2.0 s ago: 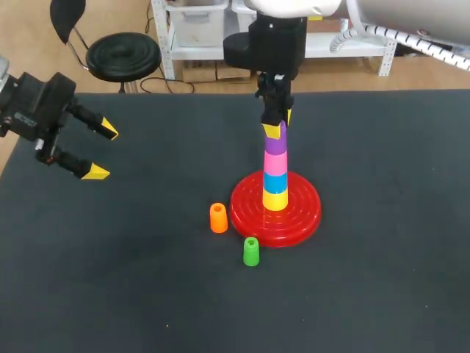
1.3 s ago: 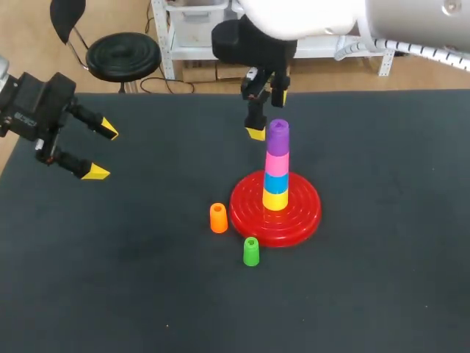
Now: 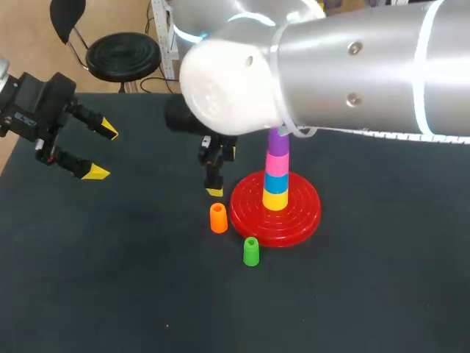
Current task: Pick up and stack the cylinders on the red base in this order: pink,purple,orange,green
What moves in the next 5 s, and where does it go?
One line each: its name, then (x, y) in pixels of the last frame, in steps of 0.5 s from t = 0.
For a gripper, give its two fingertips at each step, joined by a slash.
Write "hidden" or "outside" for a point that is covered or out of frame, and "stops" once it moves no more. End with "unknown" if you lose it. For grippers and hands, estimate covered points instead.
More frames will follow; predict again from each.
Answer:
orange cylinder: (219, 218) (219, 218) (219, 218) (219, 218) (219, 218) (219, 218) (220, 210) (224, 175) (234, 120) (255, 83) (272, 90)
robot's right gripper: (218, 193)/(229, 159) (212, 209)/(223, 176) (213, 215)/(225, 182) (213, 227)/(225, 193) (214, 228)/(225, 195) (216, 221)/(221, 203) (219, 213)/(223, 203) (221, 175)/(225, 164) (231, 113)/(234, 100) (255, 79)/(260, 66) (272, 88)/(279, 76)

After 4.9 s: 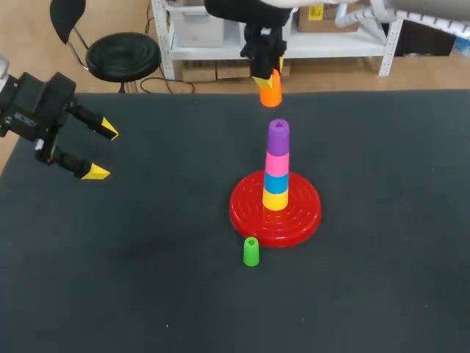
orange cylinder: (270, 88) (277, 98) (278, 105) (278, 109) (280, 112) stops
robot's right gripper: (269, 85)/(276, 74) (278, 96)/(285, 85) (278, 104)/(284, 93) (272, 104)/(279, 93) (278, 109)/(285, 98) (278, 110)/(284, 100) (280, 110)/(287, 101) (280, 108)/(287, 99) (263, 116)/(285, 81) (236, 141)/(253, 98) (235, 181)/(243, 141)

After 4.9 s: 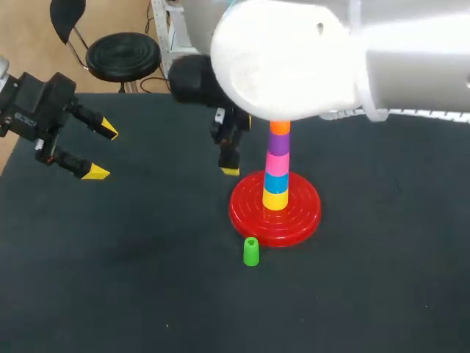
green cylinder: (251, 252) (251, 252) (251, 252) (251, 252) (251, 252) (251, 252) (251, 252) (251, 252) (250, 248) (246, 236) (237, 186)
robot's right gripper: (234, 173)/(244, 132) (238, 198)/(238, 160) (247, 225)/(239, 188) (255, 247)/(244, 210) (257, 257)/(243, 221) (255, 259)/(240, 225) (257, 260)/(242, 226) (259, 259)/(245, 226) (252, 250)/(248, 240) (249, 241)/(245, 231) (238, 189)/(235, 178)

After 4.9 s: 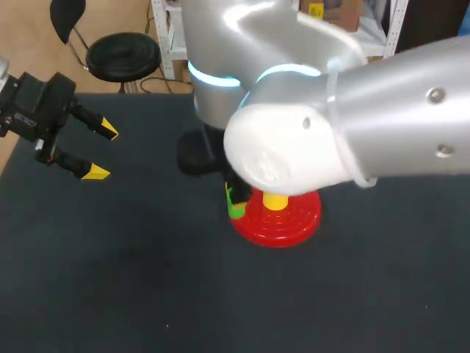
green cylinder: (236, 202) (245, 132) (254, 65) (264, 71) (273, 76) (283, 81) (284, 88) (282, 89) (280, 89) (281, 91) (282, 92)
robot's right gripper: (238, 205)/(234, 194) (240, 122)/(238, 110) (254, 64)/(256, 52) (273, 65)/(277, 55) (280, 71)/(284, 61) (283, 82)/(287, 72) (284, 89)/(288, 79) (282, 92)/(286, 81) (280, 90)/(284, 79) (281, 94)/(285, 83) (283, 98)/(287, 88)

